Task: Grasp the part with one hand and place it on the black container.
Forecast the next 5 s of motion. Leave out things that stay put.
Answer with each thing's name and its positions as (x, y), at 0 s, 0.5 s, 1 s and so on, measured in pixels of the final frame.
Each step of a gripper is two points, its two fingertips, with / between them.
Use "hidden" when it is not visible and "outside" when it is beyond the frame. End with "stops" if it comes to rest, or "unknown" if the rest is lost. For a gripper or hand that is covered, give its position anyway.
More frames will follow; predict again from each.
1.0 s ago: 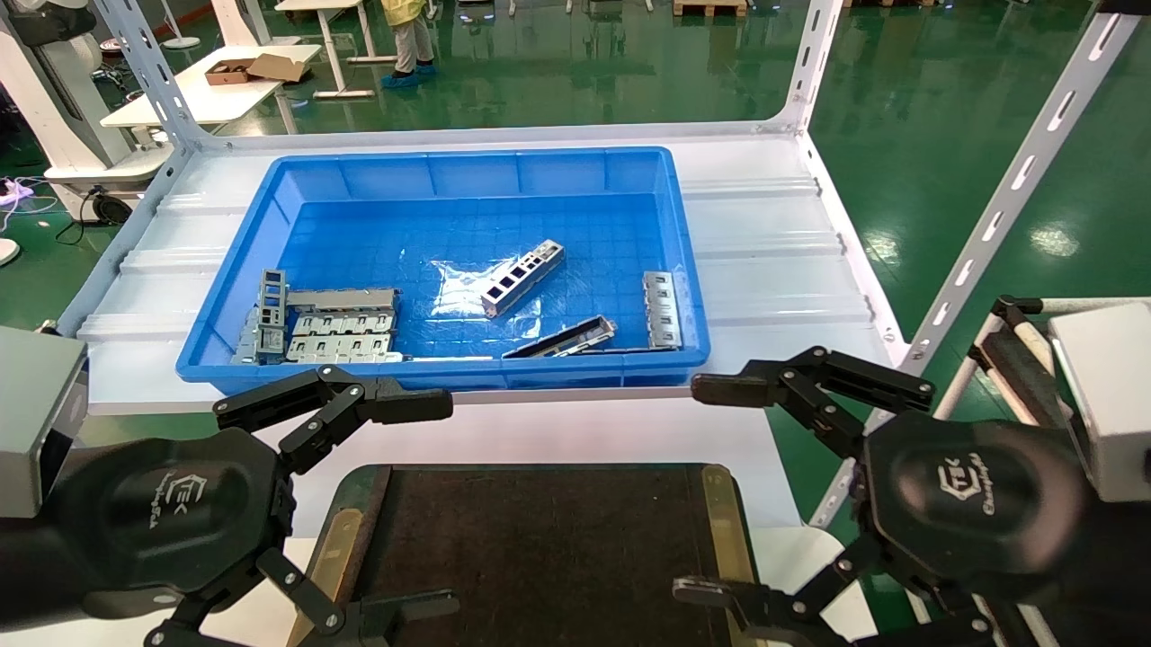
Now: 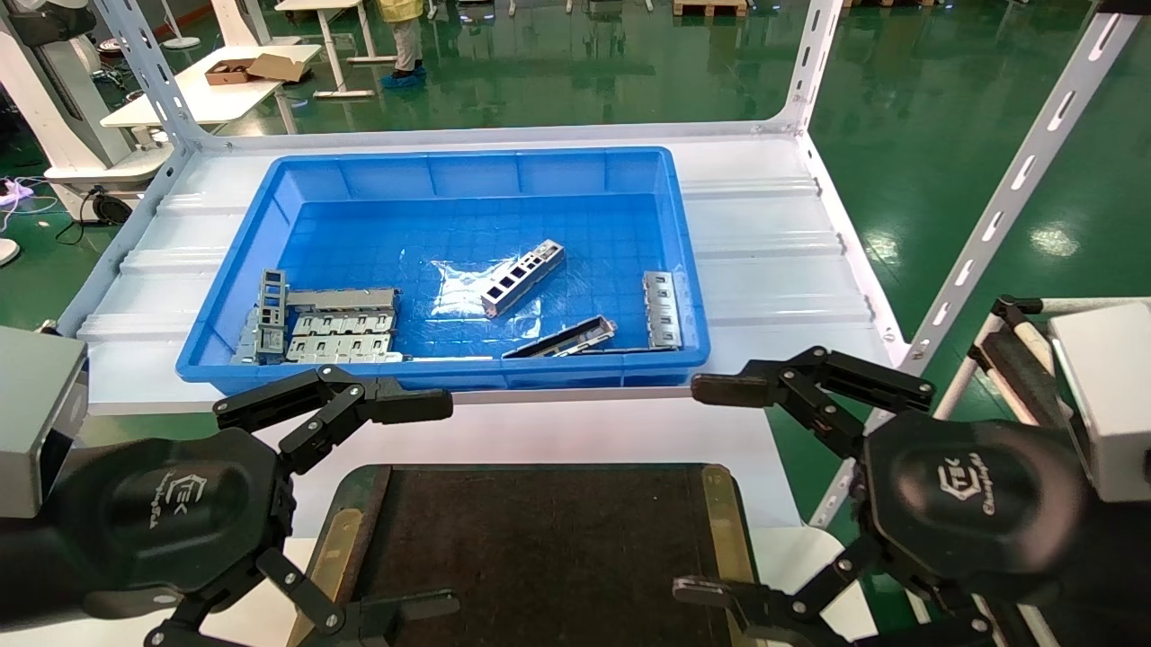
perforated silver metal bracket: (523, 279) (523, 279) (523, 279) (523, 279) (523, 279) (523, 279) (523, 279) (523, 278) (526, 273) (541, 260) (581, 255)
robot's left gripper: (439, 524)/(437, 374) (439, 523)/(437, 374) (461, 477)/(450, 343) (511, 384)/(486, 279) (550, 255)/(510, 188) (555, 220)/(510, 174) (552, 228)/(506, 190) (539, 238)/(501, 208) (527, 238)/(508, 222) (532, 215)/(522, 206) (562, 222)/(554, 211)
robot's right gripper: (713, 466)/(727, 328) (713, 466)/(727, 328) (713, 466)/(727, 328) (713, 466)/(727, 328) (713, 466)/(727, 328) (713, 466)/(727, 328) (712, 464)/(726, 329) (703, 448)/(716, 337) (692, 415)/(700, 359) (691, 393)/(693, 379) (691, 389)/(692, 382)

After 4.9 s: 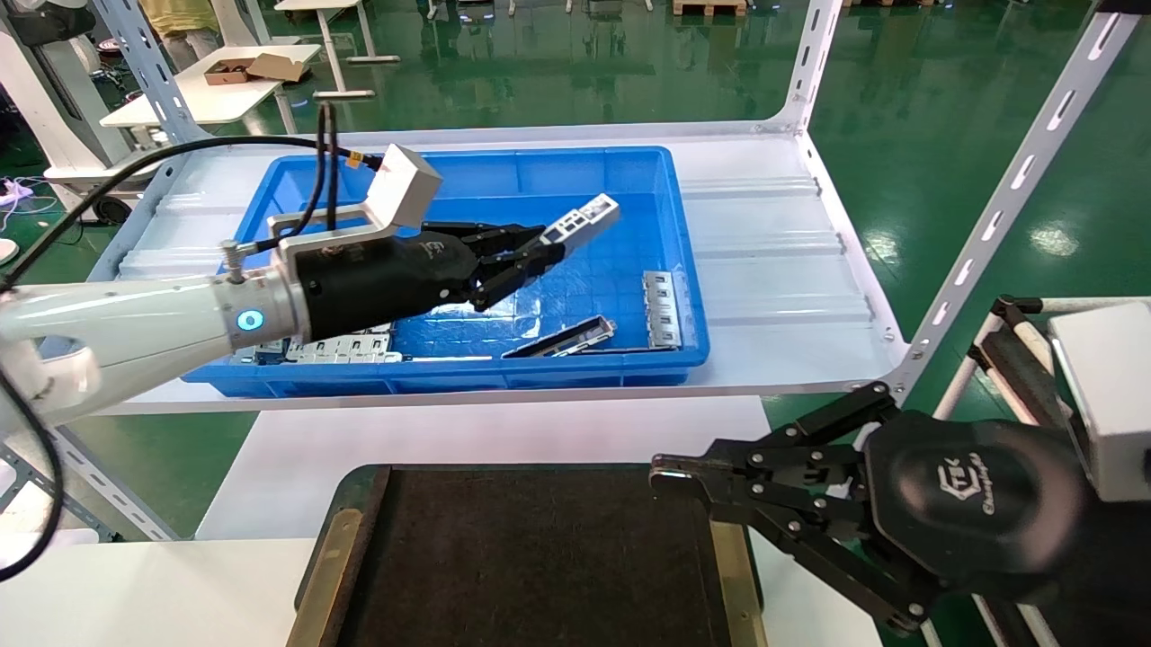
perforated silver metal bracket: (570, 230) (626, 356) (629, 525) (586, 549) (536, 529) (540, 534) (546, 536) (546, 540) (554, 546) stops
robot's left gripper: (555, 210)/(547, 199) (589, 334)/(584, 320) (598, 493)/(593, 478) (573, 497)/(564, 491) (533, 482)/(523, 482) (540, 484)/(530, 486) (542, 484)/(532, 486) (541, 488)/(530, 491) (549, 478)/(531, 483) (574, 477)/(536, 477) (587, 514)/(539, 485)
robot's right gripper: (691, 389)/(692, 382) (691, 389)/(692, 382) (691, 389)/(692, 382) (691, 389)/(692, 382) (691, 389)/(692, 382) (691, 389)/(692, 382) (691, 389)/(692, 382) (691, 389)/(692, 382) (691, 402)/(695, 370) (697, 433)/(708, 347) (709, 459)/(723, 331)

